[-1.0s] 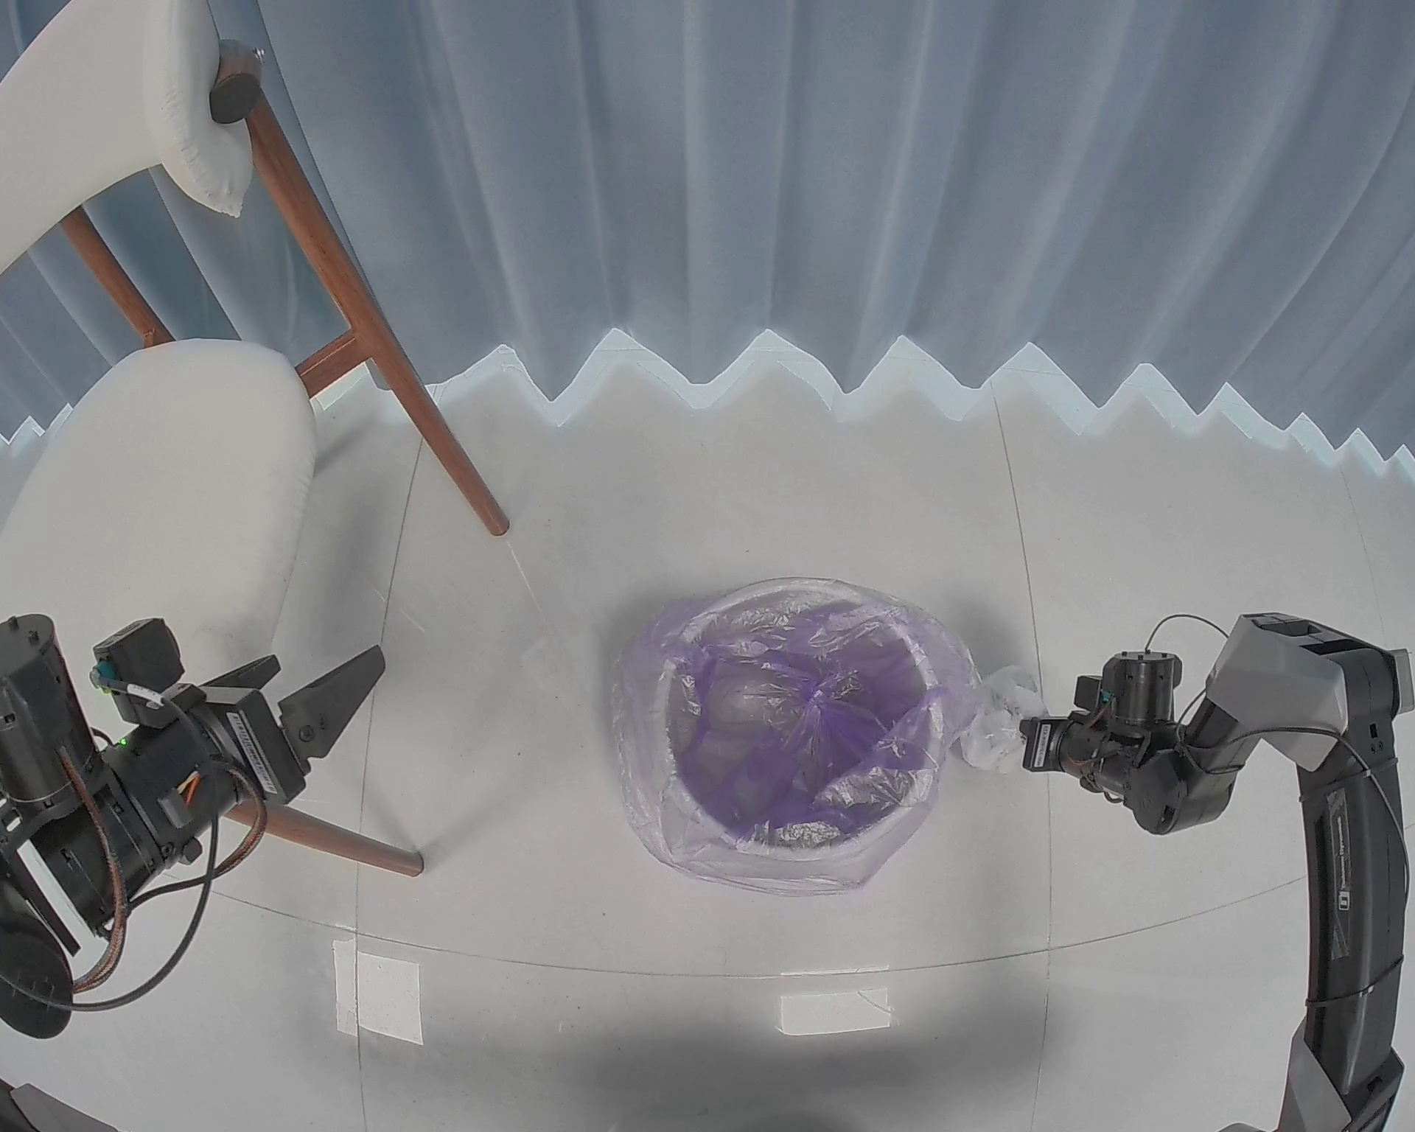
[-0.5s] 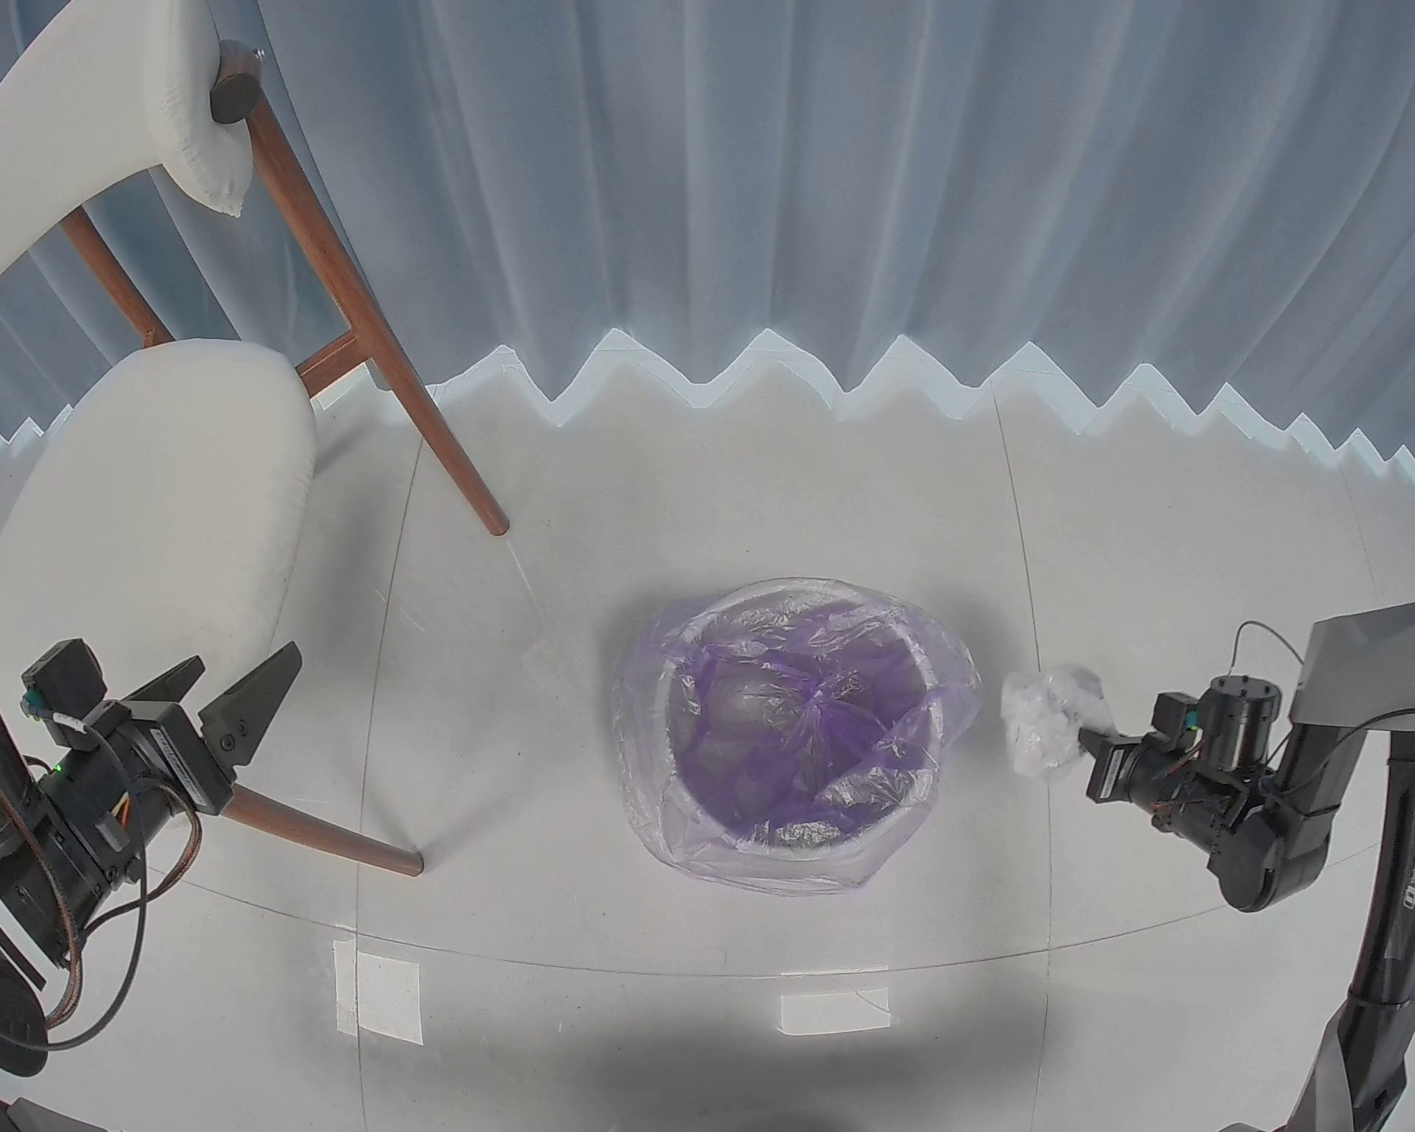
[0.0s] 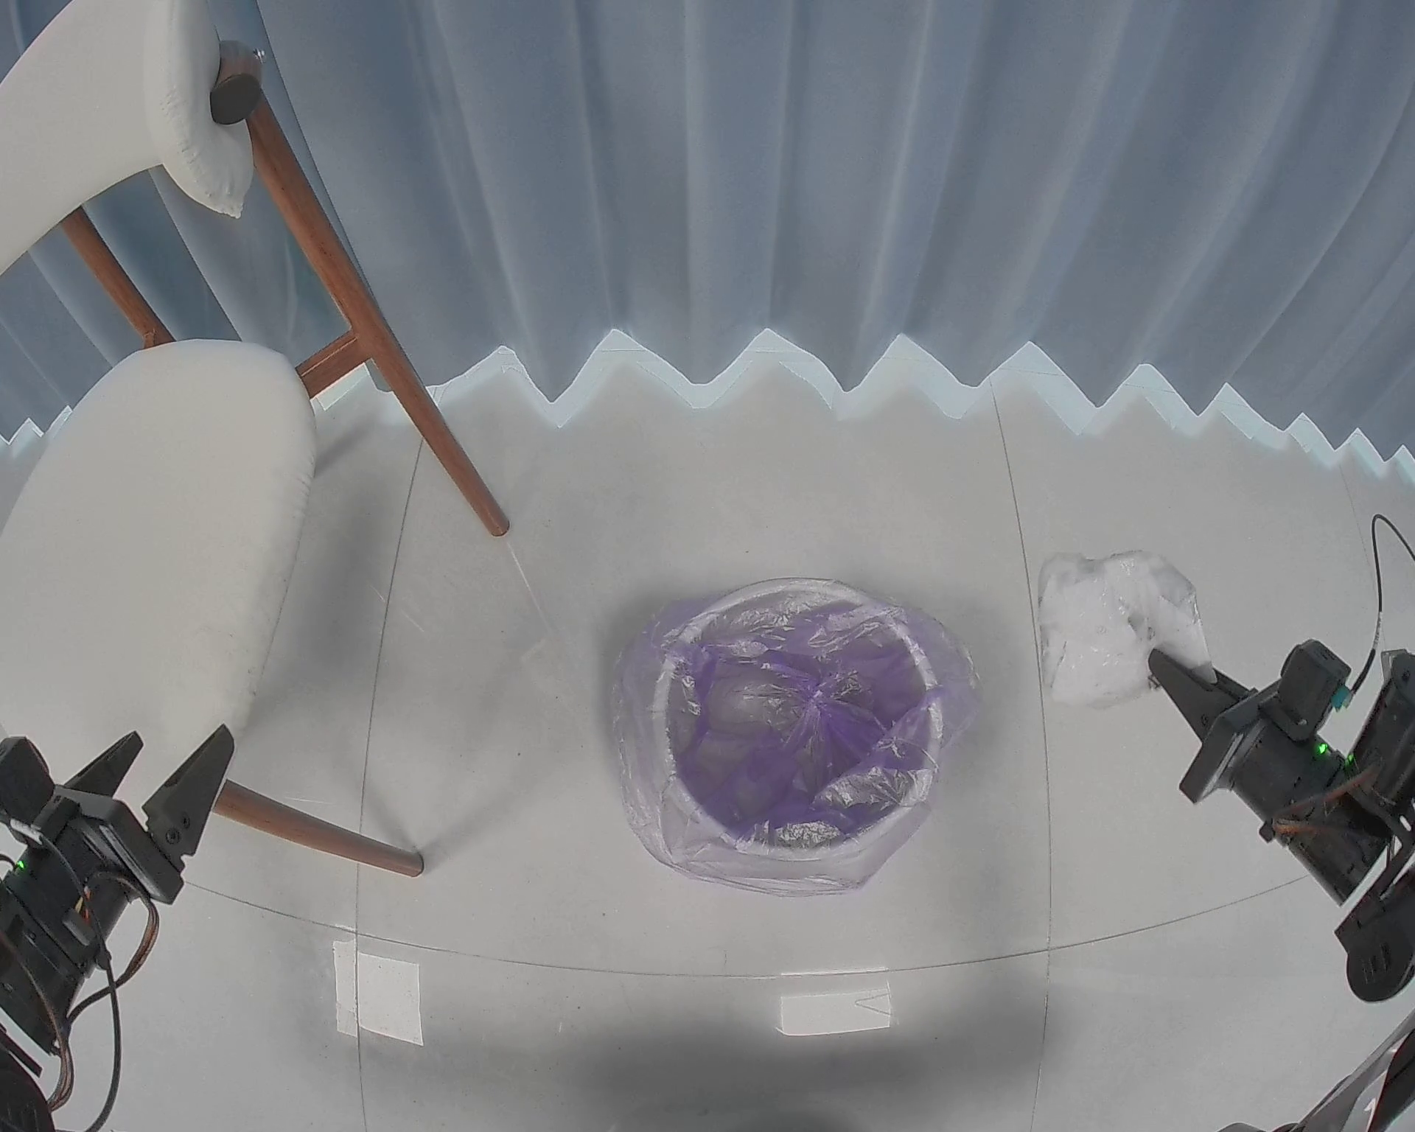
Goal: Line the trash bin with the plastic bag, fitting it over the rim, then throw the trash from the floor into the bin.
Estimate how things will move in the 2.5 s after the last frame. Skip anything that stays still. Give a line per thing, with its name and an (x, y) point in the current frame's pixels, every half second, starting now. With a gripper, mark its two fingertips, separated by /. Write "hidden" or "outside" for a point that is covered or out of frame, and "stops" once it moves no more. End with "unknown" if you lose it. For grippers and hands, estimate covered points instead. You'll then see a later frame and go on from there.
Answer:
crumpled white plastic trash: (1121, 628) (958, 636) (855, 663) (804, 713) (791, 741) (798, 749)
robot's left gripper: (138, 738)/(225, 737) (116, 765)/(207, 776) (112, 770)/(203, 781) (111, 770)/(203, 780) (99, 765)/(189, 774) (99, 856)/(188, 882)
robot's right gripper: (1156, 664)/(1162, 661) (999, 668)/(1006, 664) (890, 694)/(897, 690) (855, 724)/(871, 717) (854, 694)/(946, 660) (1151, 618)/(1228, 601)

